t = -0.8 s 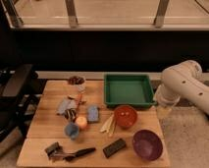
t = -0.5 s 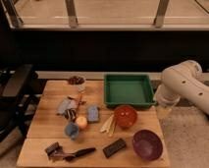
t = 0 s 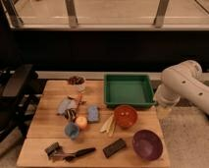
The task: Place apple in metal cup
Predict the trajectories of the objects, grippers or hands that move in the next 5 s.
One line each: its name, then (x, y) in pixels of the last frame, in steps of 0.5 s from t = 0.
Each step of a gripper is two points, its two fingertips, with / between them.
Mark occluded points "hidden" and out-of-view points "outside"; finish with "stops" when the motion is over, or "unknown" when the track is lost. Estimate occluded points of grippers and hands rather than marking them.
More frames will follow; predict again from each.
robot's right gripper: (160, 119)/(155, 99) (160, 119)/(155, 99) (160, 119)/(155, 100) (160, 119)/(155, 99) (152, 116)/(144, 97) (132, 119)/(124, 100) (127, 120)/(119, 101) (123, 121)/(114, 103) (105, 127)/(97, 110) (97, 128)/(89, 111) (88, 129)/(81, 113)

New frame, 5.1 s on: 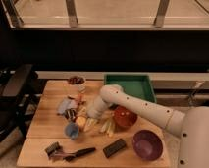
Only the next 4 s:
apple: (81, 122) (83, 124) (86, 118) (75, 116) (68, 114) (66, 113) (67, 112) stops
robot's right gripper: (87, 130)/(80, 114) (84, 129)/(80, 119) (86, 118)/(86, 117) (80, 113)/(79, 112) (69, 117)/(65, 112) (69, 117)/(62, 107) (71, 120)/(60, 104) (73, 119)/(63, 103) (74, 117)/(64, 101)

